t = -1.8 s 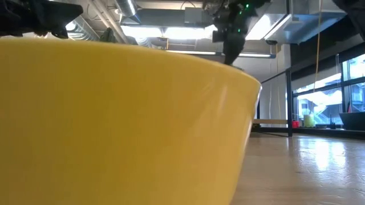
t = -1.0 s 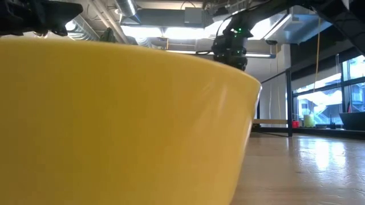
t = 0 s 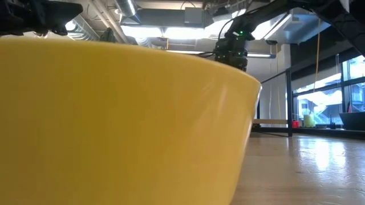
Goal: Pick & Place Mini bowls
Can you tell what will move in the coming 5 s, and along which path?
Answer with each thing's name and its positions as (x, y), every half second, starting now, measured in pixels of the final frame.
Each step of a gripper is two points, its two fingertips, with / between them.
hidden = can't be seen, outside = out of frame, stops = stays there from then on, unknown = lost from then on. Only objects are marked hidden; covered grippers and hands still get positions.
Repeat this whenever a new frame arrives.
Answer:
robot's left gripper: (81, 7)/(81, 7) (80, 3)/(80, 3) outside outside (78, 3)/(78, 3) (78, 3)/(78, 3) (78, 3)/(78, 3) (78, 3)/(78, 3) (78, 6)/(78, 5) (79, 10)/(79, 10) outside
robot's right gripper: (233, 87)/(233, 87) (233, 92)/(233, 92) (234, 87)/(234, 87) (224, 62)/(225, 62) (229, 76)/(229, 76) (236, 88)/(236, 88) (235, 88)/(235, 88) (227, 61)/(227, 61) outside outside (299, 1)/(299, 1)

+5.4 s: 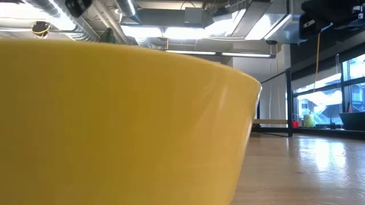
robot's left gripper: outside (43, 34)/(43, 33) (64, 45)/(42, 31) (57, 74)/(24, 61) (52, 103)/(21, 95) (62, 116)/(37, 111) (51, 129)/(21, 126) (13, 123)/(11, 123) (138, 15)/(137, 15) outside (172, 6)/(172, 6)
robot's right gripper: (299, 2)/(299, 2) outside (294, 3)/(294, 4) outside outside outside outside (298, 4)/(297, 4) outside/(297, 0) outside/(297, 0) outside

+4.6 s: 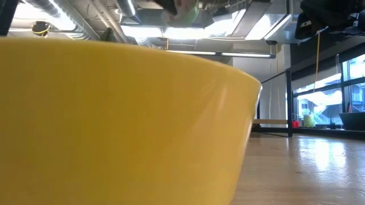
robot's left gripper: (174, 8)/(174, 8) (171, 5)/(171, 5) (179, 51)/(179, 51) (175, 66)/(175, 66) (173, 82)/(173, 82) (173, 85)/(173, 85) (178, 84)/(177, 84) (180, 68)/(178, 68) (185, 67)/(185, 67) (174, 80)/(174, 80) (173, 83)/(173, 83)
robot's right gripper: outside/(297, 0) outside outside outside outside (291, 1)/(291, 1) (291, 3)/(291, 4) (291, 4)/(291, 5) (297, 16)/(297, 16) stops

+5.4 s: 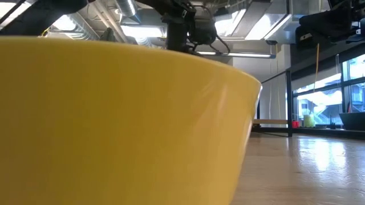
robot's left gripper: (173, 84)/(173, 84) (171, 86)/(171, 86) (171, 89)/(171, 89) (173, 61)/(173, 61) (167, 74)/(167, 74) (170, 65)/(170, 65) outside (110, 5)/(110, 5) (119, 33)/(119, 33) stops
robot's right gripper: (297, 16)/(297, 17) (297, 17)/(297, 17) (297, 17)/(297, 17) (298, 19)/(297, 20) (298, 20)/(297, 20) (298, 23)/(298, 23) (298, 25)/(298, 26) (290, 23)/(289, 24) (287, 13)/(287, 14) outside outside/(158, 6)

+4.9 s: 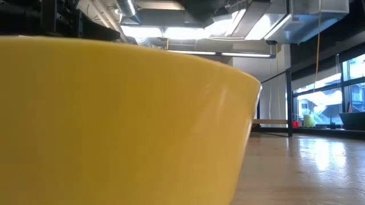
yellow mini bowl: (119, 125) (127, 130) (128, 133) (128, 134) (167, 136) (199, 127) (202, 104) (205, 81) (208, 86) (210, 95) (210, 98)
robot's right gripper: outside (148, 60)/(133, 81) (134, 47)/(128, 62) (147, 75)/(139, 86) (135, 99)/(134, 104) (153, 83)/(153, 83) (201, 13)/(201, 13) (208, 59)/(208, 59) (209, 74)/(209, 74) (212, 88)/(212, 88) (213, 89)/(215, 89)

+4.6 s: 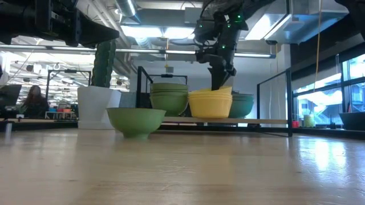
robot's left gripper: (118, 33)/(118, 32) (118, 33)/(118, 32) (118, 32)/(118, 32) (118, 32)/(118, 32) (132, 9)/(132, 9) (126, 38)/(126, 38) (118, 77)/(112, 76) (126, 79)/(112, 79) (132, 101)/(118, 102) (136, 109)/(127, 113) (129, 129)/(121, 132)
robot's right gripper: (212, 88)/(212, 88) (214, 88)/(216, 88) outside outside outside outside outside outside (302, 1)/(300, 3) (304, 6)/(301, 8) (301, 13)/(298, 15)

